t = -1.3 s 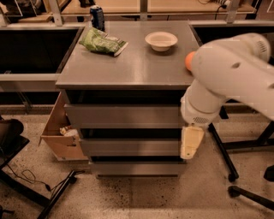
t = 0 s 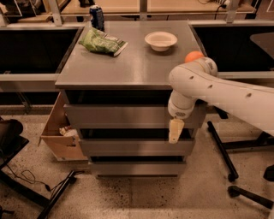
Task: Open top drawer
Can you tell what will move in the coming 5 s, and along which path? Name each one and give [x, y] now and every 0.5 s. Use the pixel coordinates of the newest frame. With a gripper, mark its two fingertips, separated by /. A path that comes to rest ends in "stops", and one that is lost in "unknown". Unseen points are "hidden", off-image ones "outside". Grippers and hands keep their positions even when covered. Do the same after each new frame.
gray drawer: [136, 110] [136, 113] [136, 115] [136, 117] [136, 118] [136, 121] [137, 122] [137, 123] stops
robot gripper: [173, 142]/[173, 107] [174, 136]/[175, 112] [176, 130]/[176, 117] [178, 127]/[178, 121] [178, 128]/[178, 122] [180, 133]/[180, 127] [181, 136]/[181, 130] [182, 138]/[182, 132] [182, 139]/[182, 133] [182, 140]/[182, 134] [183, 143]/[183, 132]

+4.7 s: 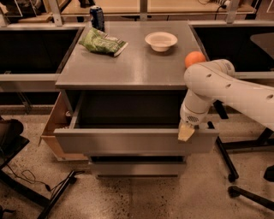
gray drawer: [137, 124] [137, 124] [137, 124] [137, 124] [137, 127] [136, 141] [137, 148] [136, 150] [136, 153] stops
robot gripper: [182, 140]/[182, 134] [183, 145]/[183, 130] [183, 152]/[184, 121] [182, 158]/[183, 126] [183, 166]/[183, 137] [186, 177]/[186, 161] [193, 187]/[192, 178] [197, 191]/[196, 182] [204, 196]/[203, 188] [204, 196]/[203, 188] [203, 203]/[202, 182]

